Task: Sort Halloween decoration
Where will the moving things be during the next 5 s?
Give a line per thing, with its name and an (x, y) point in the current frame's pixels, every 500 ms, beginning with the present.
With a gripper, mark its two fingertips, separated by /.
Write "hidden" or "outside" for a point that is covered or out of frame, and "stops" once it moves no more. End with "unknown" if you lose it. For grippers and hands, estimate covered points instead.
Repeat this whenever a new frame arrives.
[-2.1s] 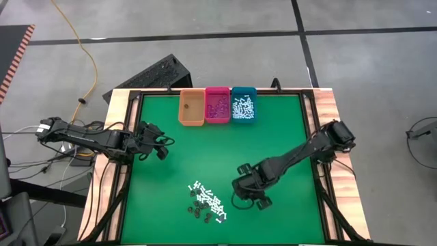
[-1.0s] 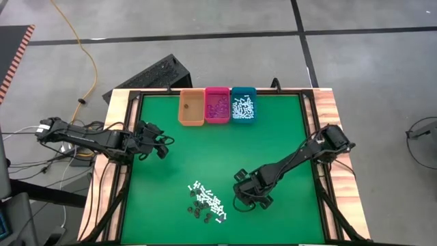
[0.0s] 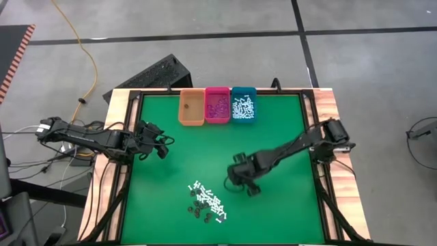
robot's right gripper: (240, 180)/(240, 180) (238, 126)/(238, 126) (240, 108)/(242, 103) (218, 150)/(218, 142) (195, 181)/(193, 173) (197, 184)/(194, 177) (195, 180)/(193, 174) (198, 186)/(195, 180) (199, 184)/(197, 178) (198, 189)/(196, 183) (201, 182)/(201, 181)

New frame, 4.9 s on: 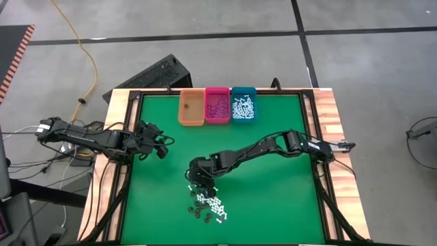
small white bone: hidden (206, 183) hidden hidden hidden hidden (197, 150) hidden hidden hidden hidden
robot's right gripper: (200, 184)/(200, 182) (206, 177)/(205, 173) (205, 188)/(202, 182) (205, 187)/(203, 182) (207, 180)/(207, 179) (206, 168)/(206, 168) (223, 123)/(223, 122) (201, 143)/(202, 141) (196, 150)/(200, 144) stops

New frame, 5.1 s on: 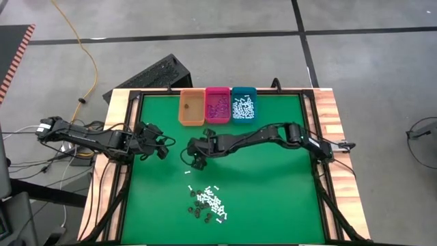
small white bone: hidden hidden hidden (203, 150) (203, 150) (203, 150) (204, 152) hidden hidden (309, 180) (311, 180)
robot's right gripper: (196, 150)/(198, 145) (198, 150)/(200, 144) (202, 147)/(204, 142) (202, 151)/(205, 146) (204, 150)/(207, 146) (207, 150)/(207, 150) (204, 146)/(204, 146) (221, 112)/(221, 112) (234, 120)/(235, 118) (284, 151)/(286, 150) (307, 173)/(307, 173)

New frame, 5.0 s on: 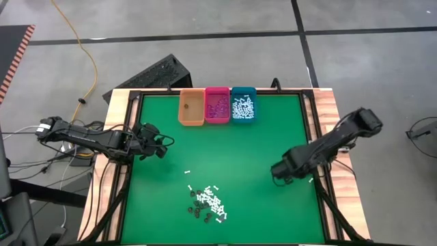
small white bone: (311, 180) hidden hidden hidden hidden hidden hidden hidden hidden (240, 107) (241, 108)
robot's right gripper: (308, 173)/(308, 173) (313, 177)/(314, 177) (315, 179)/(315, 179) (307, 184)/(307, 184) (286, 176)/(286, 176) (286, 167)/(294, 166) (280, 165)/(287, 164) (280, 168)/(281, 168) (271, 150)/(271, 150) (244, 108)/(244, 108) (239, 107)/(245, 104)

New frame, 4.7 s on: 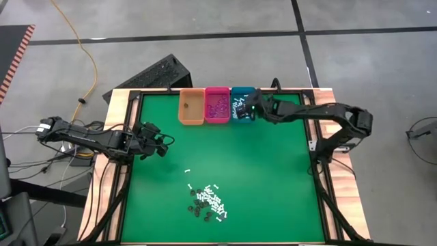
small white bone: (216, 187) (216, 187) (216, 187) (216, 187) (214, 188) (211, 188) hidden hidden hidden (243, 110) (243, 111)
robot's right gripper: (245, 101)/(247, 101) (228, 125)/(232, 120) (214, 176)/(217, 169) (215, 187)/(218, 180) (214, 190)/(216, 183) (210, 190)/(211, 185) (210, 188)/(210, 188) (214, 168)/(214, 168) (235, 120)/(235, 119) (239, 110)/(241, 107) (220, 154)/(221, 147)

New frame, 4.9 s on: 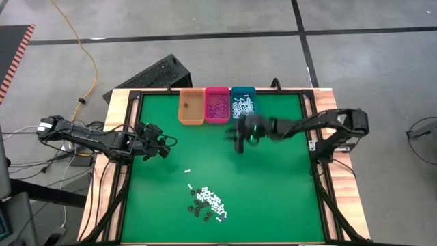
small white bone: (214, 196) (214, 196) (214, 196) hidden hidden hidden hidden (240, 111) stops
small white bone: (218, 200) (224, 203) (230, 207) (234, 209) stops
robot's right gripper: (224, 138)/(225, 132) (208, 188)/(208, 182) (211, 195)/(210, 188) (213, 193)/(213, 189) (214, 184)/(214, 184) (228, 135)/(228, 135) (239, 110)/(240, 108) (231, 135)/(234, 129) (239, 194)/(241, 188) (236, 213)/(238, 207) (235, 212)/(237, 206)

